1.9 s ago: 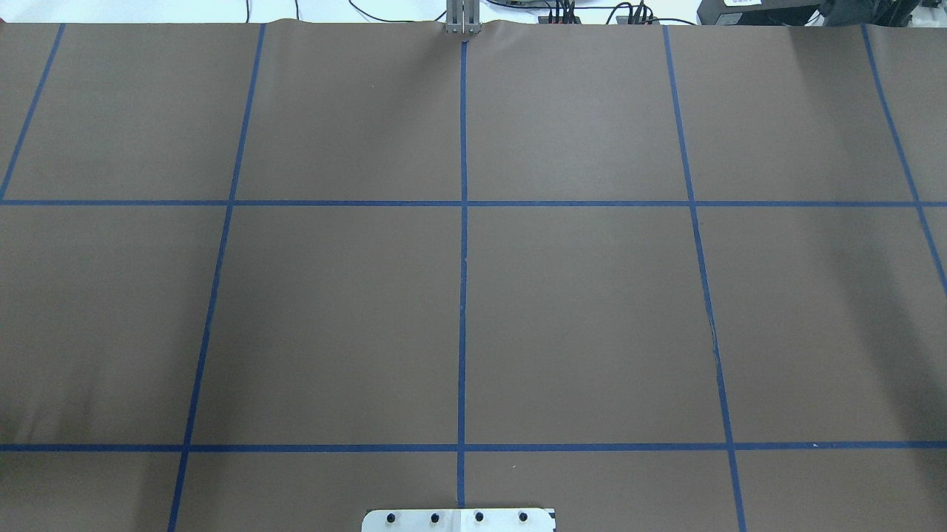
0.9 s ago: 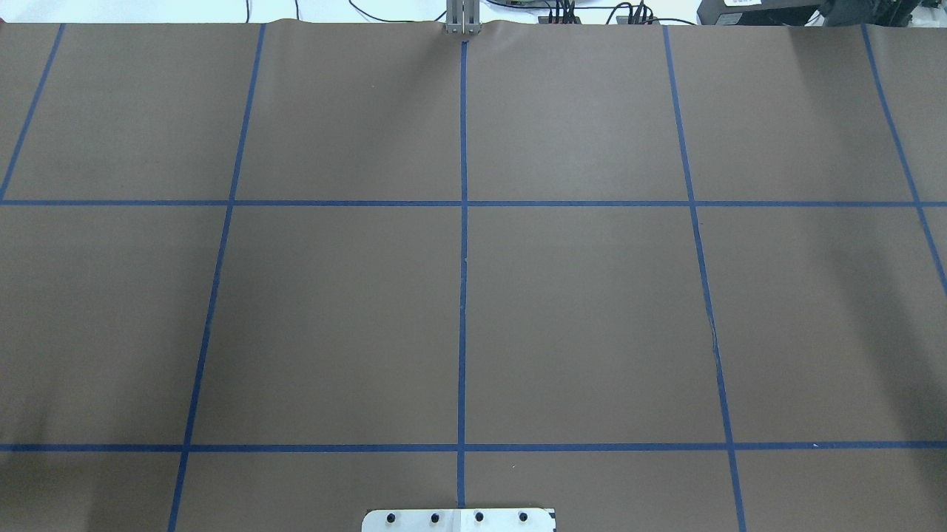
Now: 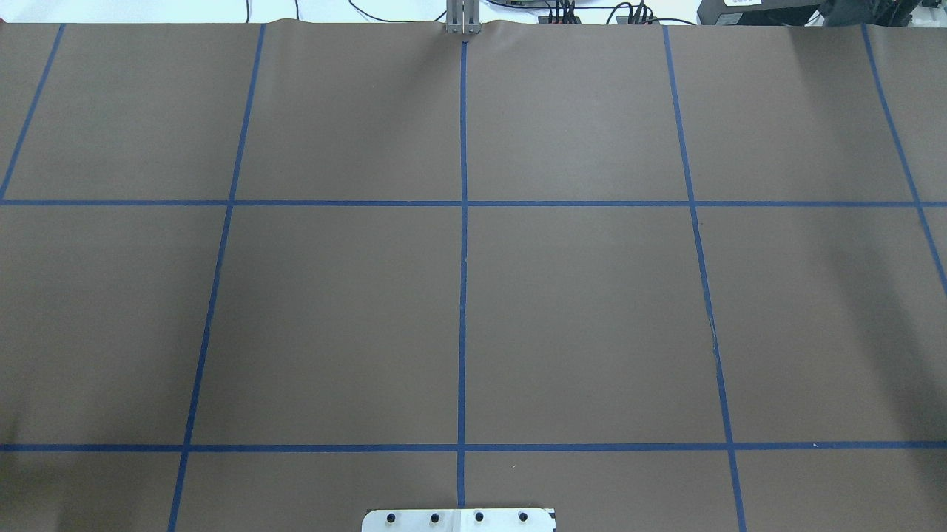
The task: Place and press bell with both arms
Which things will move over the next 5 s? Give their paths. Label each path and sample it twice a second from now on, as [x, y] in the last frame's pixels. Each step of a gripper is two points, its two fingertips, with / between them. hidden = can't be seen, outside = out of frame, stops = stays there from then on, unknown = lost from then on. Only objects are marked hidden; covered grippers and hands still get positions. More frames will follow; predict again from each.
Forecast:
light blue bell: hidden hidden hidden hidden hidden hidden [194, 186] [269, 153] [361, 146] [444, 176] [467, 191]
robot's left gripper: outside outside outside outside outside outside [77, 223]/[125, 215] [244, 138]/[288, 142] [349, 124]/[388, 133] [431, 158]/[465, 168] [458, 175]/[491, 185]

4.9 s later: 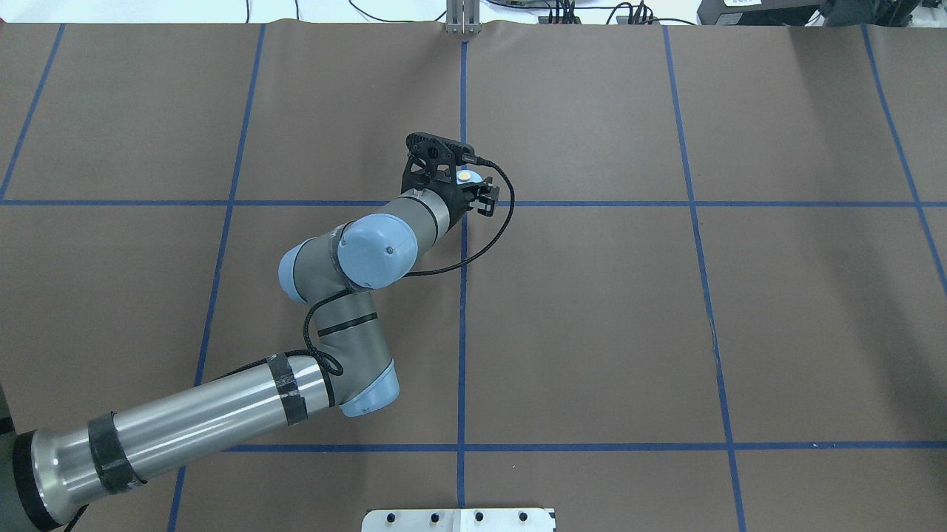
light blue bell: [466, 188] [468, 200] [468, 206] [468, 210] [468, 210] [460, 226] stops
robot's left gripper: [456, 171]/[489, 180] [458, 184]/[490, 194] [458, 190]/[490, 200] [458, 193]/[489, 203] [458, 194]/[490, 204] [452, 189]/[498, 204] [437, 161]/[485, 174] [390, 125]/[438, 137] [301, 104]/[350, 119] [205, 99]/[256, 113] [85, 88]/[144, 113]
robot's right gripper: outside outside outside outside outside outside outside [797, 122]/[854, 126] [630, 134]/[660, 140] [538, 145]/[538, 145] [482, 158]/[482, 158]

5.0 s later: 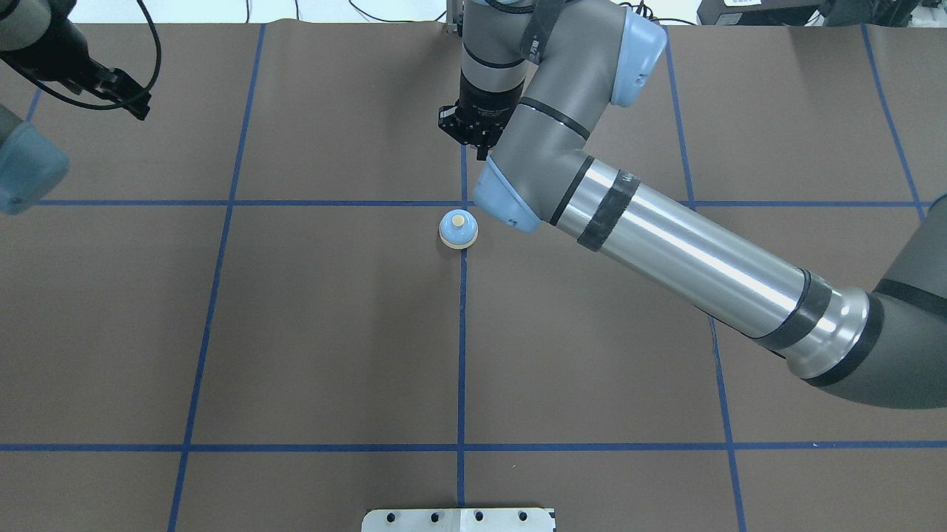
robot's left gripper: [86, 88]/[145, 113] [22, 92]/[84, 120] [19, 94]/[81, 122] [19, 94]/[81, 122] [19, 95]/[81, 123] [18, 93]/[80, 121] outside/[48, 130] outside outside outside outside
robot's right gripper: [483, 158]/[483, 158] [462, 189]/[462, 189] [458, 203]/[458, 203] [459, 215]/[459, 215] [460, 221]/[460, 221] [453, 210]/[453, 210] [477, 168]/[500, 170] [604, 157]/[661, 156] [789, 163]/[843, 155] [937, 199]/outside outside

